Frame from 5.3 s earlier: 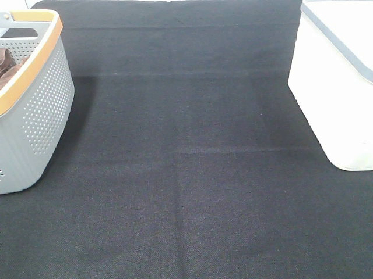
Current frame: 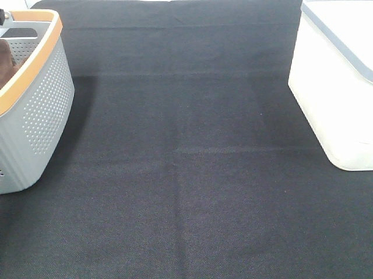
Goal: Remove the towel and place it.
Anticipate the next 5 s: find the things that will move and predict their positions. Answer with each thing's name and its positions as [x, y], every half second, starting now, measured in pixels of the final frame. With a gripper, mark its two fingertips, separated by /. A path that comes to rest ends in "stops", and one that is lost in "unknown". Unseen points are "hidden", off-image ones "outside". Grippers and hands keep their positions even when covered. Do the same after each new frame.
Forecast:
brown towel: [5, 67] [5, 71] [5, 74] stops
left gripper: outside outside [0, 93]/[3, 92] [0, 91]/[3, 90] [0, 83]/[2, 81] [1, 82]/[17, 77] [0, 84]/[11, 81] [0, 81]/[7, 79] [0, 82]/[8, 81] [0, 87]/[5, 86] [0, 94]/[2, 93]

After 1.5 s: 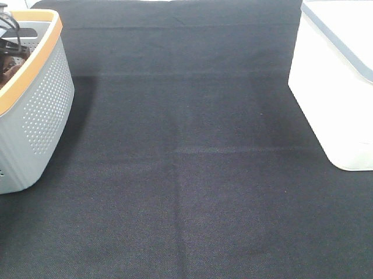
left gripper: [0, 92]/[3, 90] [0, 83]/[2, 82] [1, 82]/[18, 77] [0, 84]/[11, 80] [0, 81]/[7, 79] [0, 82]/[7, 80] [0, 87]/[6, 86] [0, 94]/[2, 93] [0, 97]/[3, 96] [0, 96]/[5, 95] [0, 94]/[4, 93]

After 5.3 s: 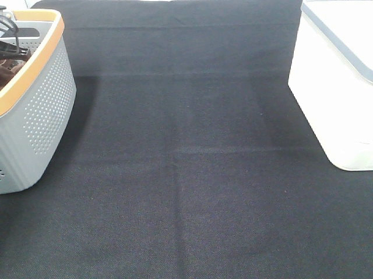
brown towel: [5, 74] [6, 53] [6, 58] [54, 24] [106, 19] [137, 33] [153, 36] [171, 34] [175, 19] [180, 13] [176, 16]
right gripper: outside outside outside outside outside [203, 63]/[220, 63] [125, 69]/[154, 51] [123, 62]/[157, 43] [132, 50]/[162, 36] [141, 44]/[166, 35] [155, 48]/[166, 42]

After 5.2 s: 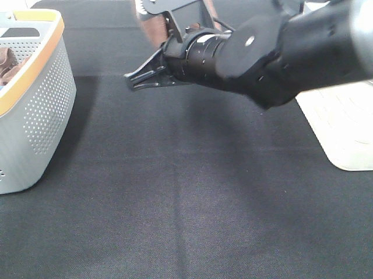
brown towel: [175, 17] [153, 38] [189, 30] [194, 45] [197, 47] [200, 44] [200, 31] [196, 36] [189, 65] [188, 81] [187, 98]
left gripper: outside outside outside outside outside outside outside outside [108, 53]/[111, 52] [102, 86]/[106, 85] [96, 119]/[101, 118]
right gripper: [160, 49]/[166, 45] [157, 46]/[161, 49] [221, 36]/[225, 38] outside outside outside outside outside [251, 59]/[255, 59] [250, 85]/[255, 84] [250, 111]/[255, 110]

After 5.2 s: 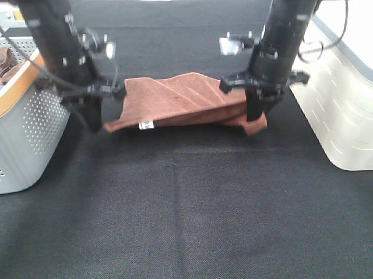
brown towel: [186, 105] [188, 126] [187, 124] [184, 129] stops
left gripper: [94, 132]/[99, 131] [84, 148]/[121, 157] [71, 109]/[119, 119] [60, 61]/[114, 75] outside outside outside outside outside outside outside
right gripper: [250, 121]/[255, 120] [235, 140]/[271, 138] [244, 81]/[287, 78] [253, 54]/[299, 52] [294, 61]/[346, 59] outside outside outside outside outside outside

